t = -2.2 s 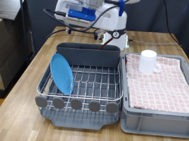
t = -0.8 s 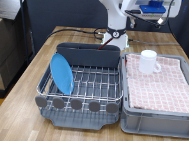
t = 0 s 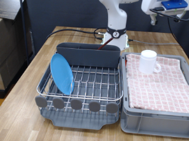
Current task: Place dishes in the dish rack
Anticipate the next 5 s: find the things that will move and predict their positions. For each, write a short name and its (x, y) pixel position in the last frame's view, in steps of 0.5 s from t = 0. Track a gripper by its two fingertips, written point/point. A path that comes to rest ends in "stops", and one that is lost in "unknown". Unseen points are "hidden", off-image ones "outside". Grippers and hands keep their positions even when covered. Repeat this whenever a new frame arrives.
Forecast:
white mug: (149, 62) (149, 62) (149, 62) (149, 62) (149, 62) (149, 62) (149, 62) (149, 62) (149, 62) (150, 61) (154, 58)
gripper: (154, 24)/(173, 22) (161, 32)/(177, 29) (161, 43)/(176, 40) (160, 48)/(174, 44) (159, 57)/(172, 52) (157, 65)/(169, 59) (154, 69)/(166, 62) (151, 71)/(162, 64) (154, 69)/(159, 66) (158, 67)/(159, 66) (163, 64)/(164, 63)

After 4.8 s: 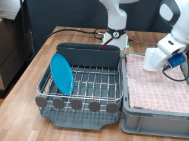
white mug: (153, 60) (155, 55) (156, 51) (155, 50) (149, 48) (143, 47) (138, 49) (133, 58) (129, 70) (127, 74) (116, 79)
gripper: (161, 65)/(162, 65) (165, 61)/(166, 60) (165, 56)/(166, 56) (164, 56)/(165, 56) (159, 54)/(160, 53) (148, 53)/(150, 53) (145, 54)/(147, 54) (140, 65)/(142, 65) (136, 77)/(139, 76) (134, 81)/(136, 81) (122, 86)/(124, 86)

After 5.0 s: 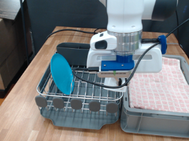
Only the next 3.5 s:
white mug: (116, 79) (114, 88) (117, 93) (112, 103) (110, 108) (111, 115) (111, 116) (111, 116)
gripper: (122, 86)/(124, 86) (119, 94)/(121, 94) (122, 99)/(124, 98) (116, 108)/(119, 108) (114, 113)/(116, 113) (109, 113)/(118, 114) (102, 111)/(126, 111) (107, 102)/(134, 101)

